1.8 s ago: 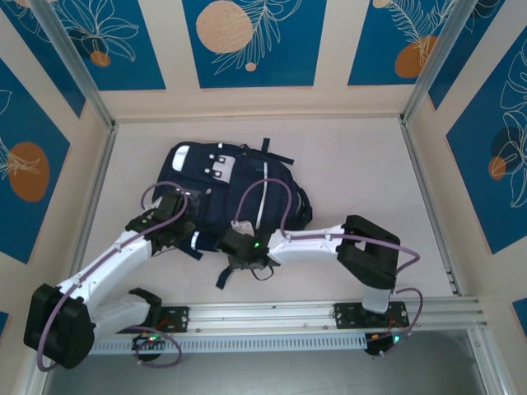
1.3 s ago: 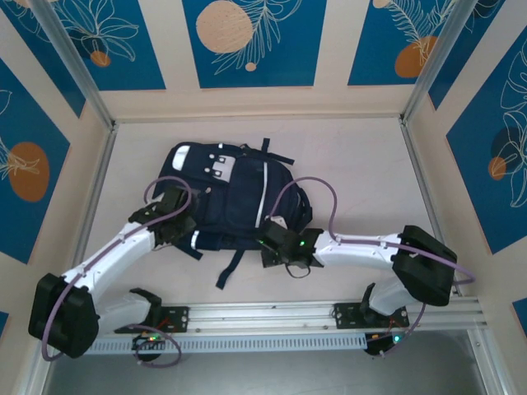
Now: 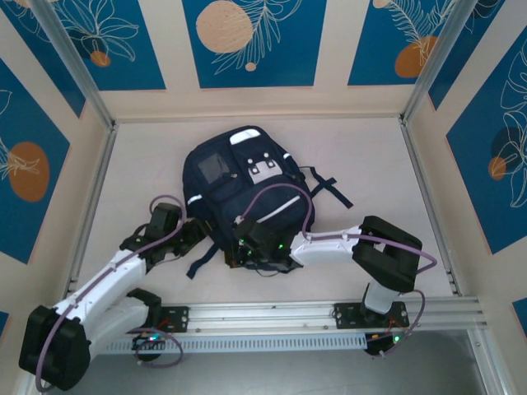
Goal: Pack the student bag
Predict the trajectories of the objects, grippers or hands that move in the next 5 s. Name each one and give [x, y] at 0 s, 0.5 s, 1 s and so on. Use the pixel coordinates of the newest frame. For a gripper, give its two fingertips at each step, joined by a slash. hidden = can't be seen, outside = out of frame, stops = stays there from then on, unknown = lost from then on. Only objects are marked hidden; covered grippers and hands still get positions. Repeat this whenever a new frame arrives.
navy blue backpack: [249, 197] [249, 197] [249, 197] [248, 197] [246, 198] [240, 198] [237, 197] [237, 197] [234, 196] [230, 193] [229, 192]
robot's left gripper: [196, 241]/[208, 230] [208, 237]/[216, 229] [215, 232]/[215, 232] [212, 231]/[212, 231] [197, 219]/[209, 211] [187, 245]/[201, 233] [190, 249]/[199, 242] [195, 241]/[195, 241] [192, 237]/[192, 237] [179, 228]/[193, 217] [181, 244]/[194, 233]
robot's right gripper: [226, 257]/[227, 257] [226, 257]/[227, 257] [236, 261]/[236, 261] [258, 261]/[258, 261] [250, 264]/[251, 264] [223, 258]/[223, 258] [222, 258]/[222, 258] [232, 261]/[233, 261] [260, 259]/[261, 259] [213, 259]/[213, 259] [207, 258]/[207, 258]

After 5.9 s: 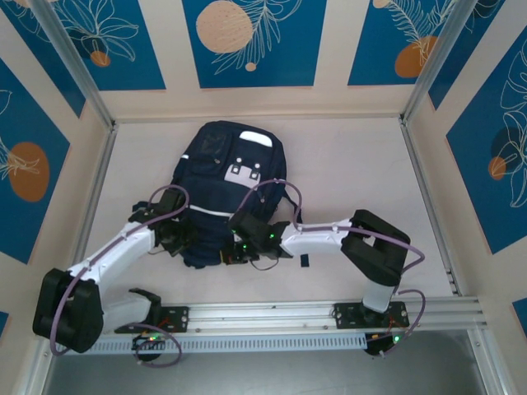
robot's left gripper: [190, 240]/[190, 240] [188, 237]/[188, 237] [187, 235]/[187, 235] [179, 234]/[197, 224] [176, 251]/[197, 236] [184, 247]/[193, 240] [187, 242]/[187, 242] stops
robot's right gripper: [226, 257]/[226, 257] [250, 249]/[251, 249] [253, 244]/[253, 244] [243, 253]/[243, 253] [232, 254]/[232, 254] [231, 254]/[231, 254] [238, 251]/[238, 251] [247, 246]/[247, 246] [255, 237]/[255, 237] [263, 228]/[264, 228] [266, 226]/[272, 226]

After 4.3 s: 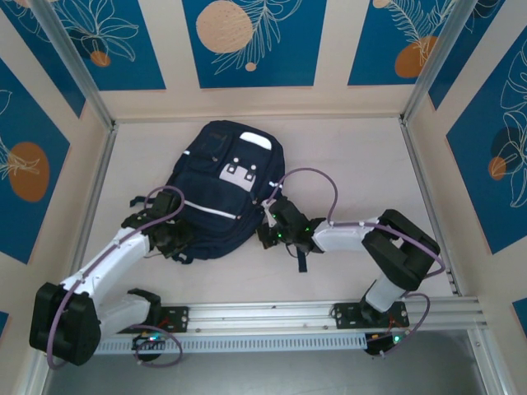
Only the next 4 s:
navy blue backpack: [225, 189] [225, 189] [231, 190] [242, 194] [249, 200] [251, 204] stops
robot's left gripper: [185, 242]/[185, 242] [186, 241]/[186, 241] [205, 246]/[205, 246] [256, 250]/[256, 250] [255, 259]/[255, 259] [242, 251]/[267, 263] [188, 185]/[219, 198] [146, 203]/[175, 204] [162, 188]/[190, 192]
robot's right gripper: [260, 231]/[261, 231] [265, 226]/[265, 226] [280, 223]/[288, 225] [312, 216]/[320, 220] [320, 219]/[328, 223] [309, 212]/[334, 218] [327, 180]/[356, 186] [340, 191]/[369, 191] [337, 183]/[363, 181]

